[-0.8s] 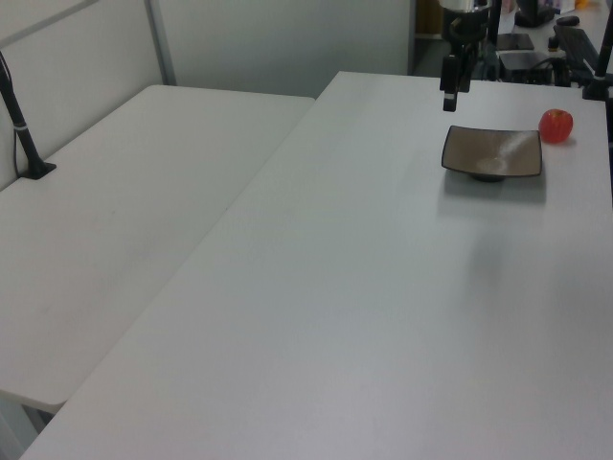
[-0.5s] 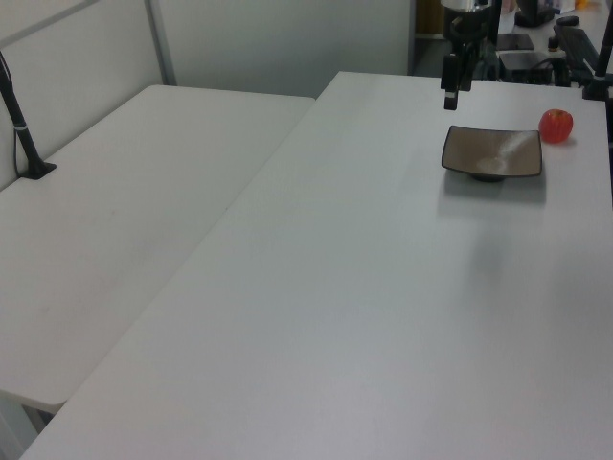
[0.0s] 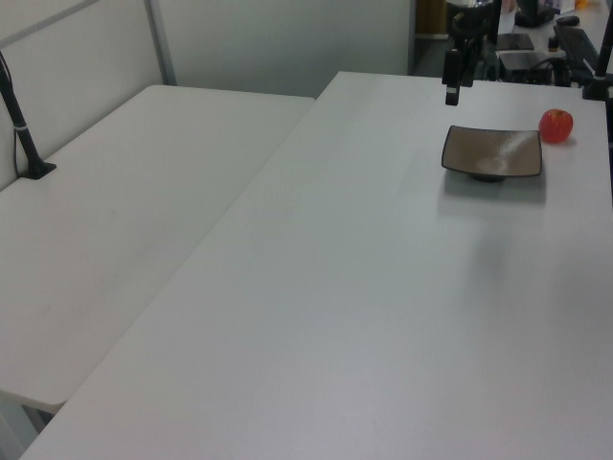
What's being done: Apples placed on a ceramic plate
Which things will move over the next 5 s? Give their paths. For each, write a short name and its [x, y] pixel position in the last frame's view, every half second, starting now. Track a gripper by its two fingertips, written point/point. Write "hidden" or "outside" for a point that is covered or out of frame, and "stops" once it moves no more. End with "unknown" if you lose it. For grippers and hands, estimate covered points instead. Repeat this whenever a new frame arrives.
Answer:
red apple: [556, 126] [556, 126] [556, 126] [556, 126] [556, 126] [556, 126] [556, 126] [556, 126] [557, 125] [547, 114] [518, 101]
gripper: [466, 88]/[452, 105] [483, 68]/[466, 83] [517, 59]/[502, 74] [534, 79]/[522, 98] [550, 90]/[539, 110] [559, 93]/[548, 113] [561, 97]/[550, 117] [563, 103]/[552, 124] [560, 111]/[553, 126] [555, 102]/[548, 117] [524, 84]/[514, 97]

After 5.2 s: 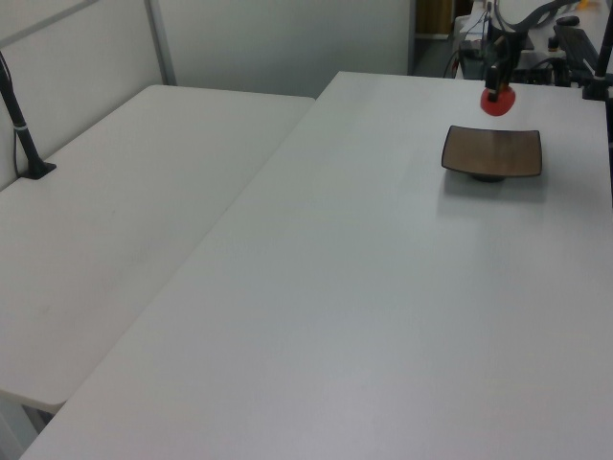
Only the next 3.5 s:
red apple: [498, 100] [473, 118] [488, 140] [488, 152] stops
gripper: [503, 89]/[493, 101] [476, 106]/[467, 118] [490, 129]/[483, 142] [493, 130]/[484, 149] [487, 115]/[474, 134] [463, 85]/[445, 101] [452, 92]/[437, 110] [453, 105]/[438, 124]

